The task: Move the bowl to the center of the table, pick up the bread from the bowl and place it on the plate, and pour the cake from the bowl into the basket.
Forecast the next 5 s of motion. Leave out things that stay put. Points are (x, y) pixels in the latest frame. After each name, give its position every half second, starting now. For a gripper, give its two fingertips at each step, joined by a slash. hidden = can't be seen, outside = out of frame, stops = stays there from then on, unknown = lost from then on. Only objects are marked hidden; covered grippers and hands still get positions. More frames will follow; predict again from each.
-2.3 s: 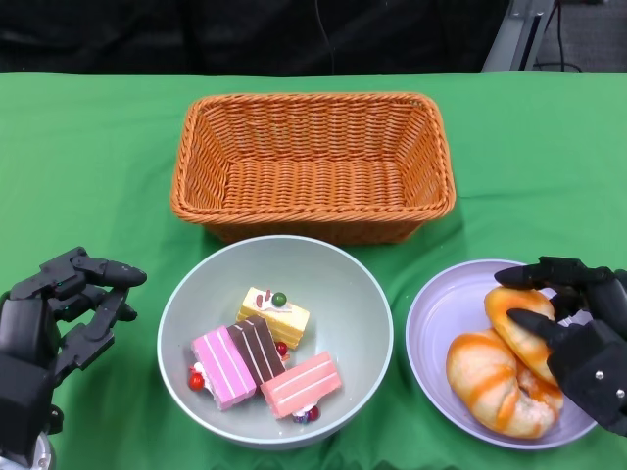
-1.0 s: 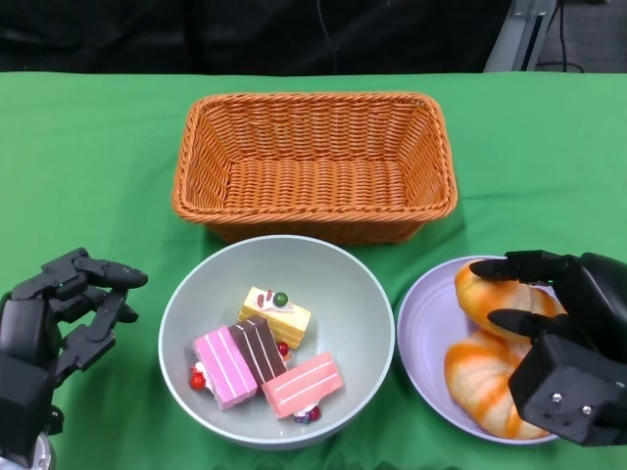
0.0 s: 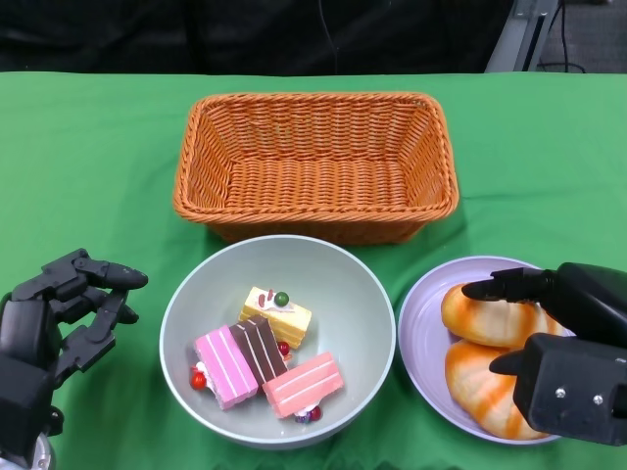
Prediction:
chocolate cake slice: (259, 352) (259, 352) (259, 352) (259, 352) (259, 352) (259, 352) (259, 352) (259, 352) (259, 352) (261, 351) (270, 344)
magenta cake slice: (222, 368) (222, 368) (222, 368) (222, 368) (222, 368) (222, 368) (222, 368) (222, 368) (222, 368) (227, 367) (238, 362)
left black gripper: (126, 289)/(148, 280) (128, 290)/(150, 281) (131, 293)/(153, 283) (143, 293)/(162, 285) (147, 321)/(174, 295) (144, 388)/(193, 319) (151, 425)/(212, 355) (170, 438)/(227, 389) (182, 438)/(233, 401) (194, 438)/(238, 408) (204, 440)/(251, 405)
right black gripper: (490, 367)/(462, 290) (471, 338)/(447, 254) (448, 292)/(433, 209) (442, 281)/(429, 246) (441, 284)/(433, 277) (437, 282)/(429, 273) (435, 280)/(426, 269) (429, 281)/(420, 270) (419, 283)/(409, 273) (413, 285)/(403, 274) (411, 285)/(401, 275)

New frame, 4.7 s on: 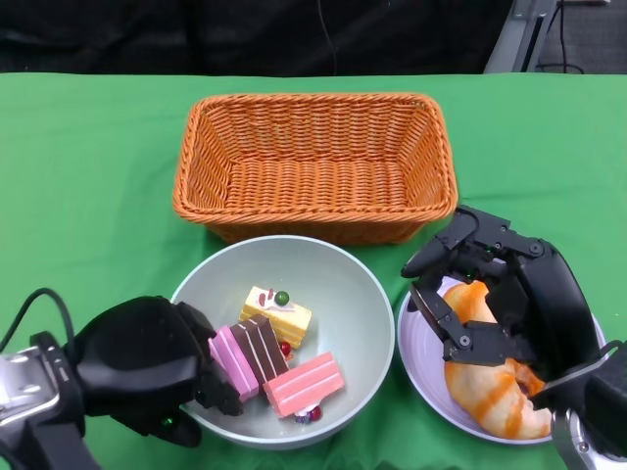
pale green bowl: (278, 342) (281, 338) (283, 334) (283, 333) (279, 328) (272, 321) (267, 316) (267, 306) (263, 290) (236, 212) (249, 172)
yellow cake slice: (275, 317) (279, 307) (283, 297) (285, 296) (281, 294) (275, 290) (270, 289) (272, 284) (272, 267) (243, 193) (251, 157)
chocolate cake slice: (262, 351) (276, 339) (291, 328) (293, 328) (290, 326) (286, 320) (281, 316) (281, 308) (279, 292) (253, 219) (264, 179)
magenta cake slice: (229, 366) (244, 359) (259, 352) (260, 354) (260, 354) (261, 351) (260, 349) (263, 341) (260, 326) (237, 256) (247, 214)
salmon pink cake slice: (304, 387) (317, 375) (330, 364) (331, 364) (330, 357) (328, 345) (324, 334) (325, 322) (322, 308) (301, 227) (311, 184)
left black gripper: (199, 438)/(240, 410) (207, 442)/(258, 402) (214, 447)/(276, 393) (216, 441)/(273, 401) (223, 433)/(265, 408) (230, 427)/(257, 408) (232, 422)/(249, 396) (231, 411)/(244, 380) (225, 396)/(235, 368) (214, 327)/(219, 295) (228, 284)/(233, 244)
right black gripper: (411, 285)/(402, 274) (410, 286)/(400, 275) (409, 287)/(398, 276) (409, 287)/(398, 276) (408, 287)/(398, 276) (408, 287)/(398, 276) (408, 287)/(398, 276) (407, 289)/(398, 279) (405, 294)/(393, 284) (379, 321)/(367, 311) (361, 348)/(348, 341)

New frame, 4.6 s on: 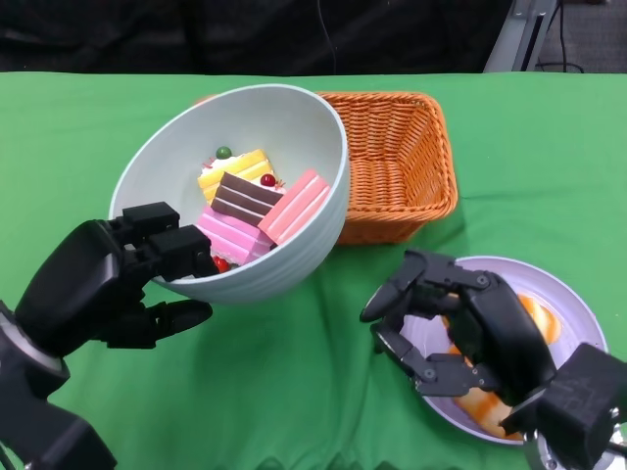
pale green bowl: (230, 194) (253, 166) (279, 141) (326, 138) (364, 141) (370, 128) (371, 101) (378, 83) (381, 65) (372, 48) (354, 40)
yellow cake slice: (236, 175) (255, 152) (277, 131) (319, 131) (353, 141) hidden hidden hidden hidden (344, 182) (342, 181)
chocolate cake slice: (248, 201) (267, 174) (290, 150) (328, 145) (353, 150) hidden hidden hidden hidden (356, 133) (363, 137)
magenta cake slice: (232, 239) (251, 207) (274, 180) (297, 173) hidden hidden hidden hidden hidden (321, 140) (329, 141)
salmon pink cake slice: (296, 208) (315, 178) (338, 150) (377, 142) (404, 146) hidden hidden hidden hidden (308, 168) (308, 168)
left black gripper: (212, 310)/(216, 277) (232, 278)/(238, 236) (256, 247)/(264, 198) (297, 228)/(306, 172) (334, 205)/(340, 137) (356, 173)/(346, 98) (366, 144)/(335, 69) (366, 101)/(323, 43) (359, 57)/(309, 23) (336, 17)/(290, 20) (317, 6)/(273, 20)
right black gripper: (372, 327)/(361, 318) (358, 354)/(345, 347) (345, 376)/(331, 371) (335, 383)/(323, 379) (327, 391)/(315, 387) (322, 395)/(310, 392) (322, 399)/(309, 397) stops

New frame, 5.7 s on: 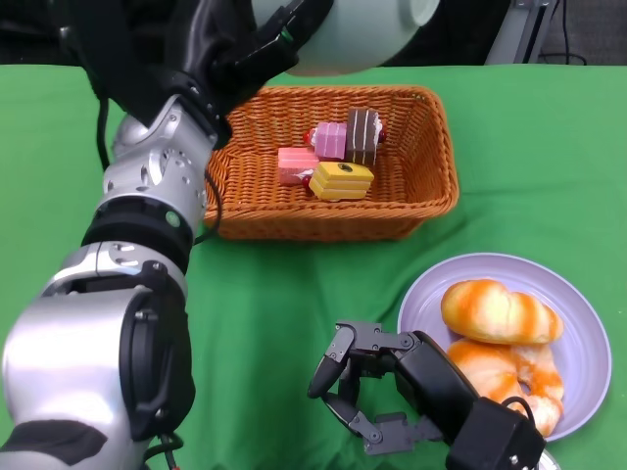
pale green bowl: (338, 4) (274, 8) (159, 47) (145, 102) (182, 257) (207, 310) (221, 331) (229, 328) stops
left black gripper: (330, 0)/(259, 0) (278, 48)/(203, 10) (187, 154)/(155, 98) (172, 235)/(171, 211) (161, 375)/(178, 357) (161, 416)/(177, 402) (172, 433)/(188, 422) (189, 435)/(206, 426) (200, 437)/(229, 404) (195, 450)/(241, 351) (194, 438)/(236, 312)
right black gripper: (322, 397)/(309, 395) (326, 381)/(312, 382) (330, 375)/(318, 372) (330, 368)/(317, 365) (340, 352)/(328, 347) (344, 348)/(332, 342) (347, 346)/(335, 340) (350, 346)/(338, 340) (352, 346)/(340, 341) stops

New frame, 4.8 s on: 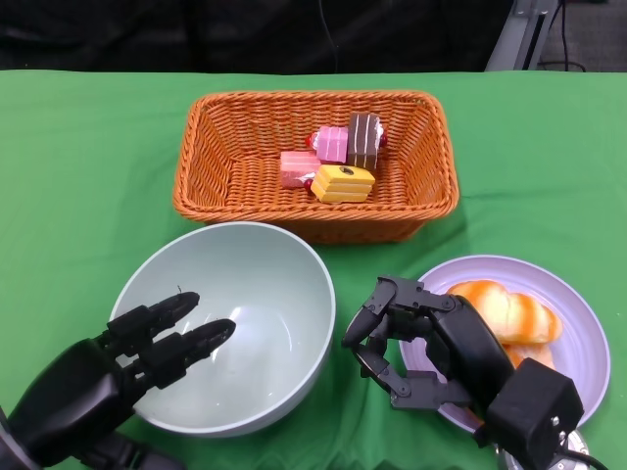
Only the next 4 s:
pale green bowl: (221, 329) (241, 317) (251, 310) stops
left black gripper: (186, 468)/(234, 325) (205, 392)/(240, 293) (227, 342)/(252, 290) (253, 338)/(274, 328) (280, 366)/(296, 369) (303, 390)/(315, 405) (302, 395)/(312, 410) (301, 393)/(312, 409) (296, 384)/(308, 403)
right black gripper: (354, 349)/(342, 344) (355, 348)/(343, 343) (357, 348)/(345, 343) (360, 353)/(347, 349) (365, 372)/(353, 369) (370, 390)/(358, 386) (369, 389)/(357, 385) (367, 390)/(356, 387) (366, 393)/(352, 390)

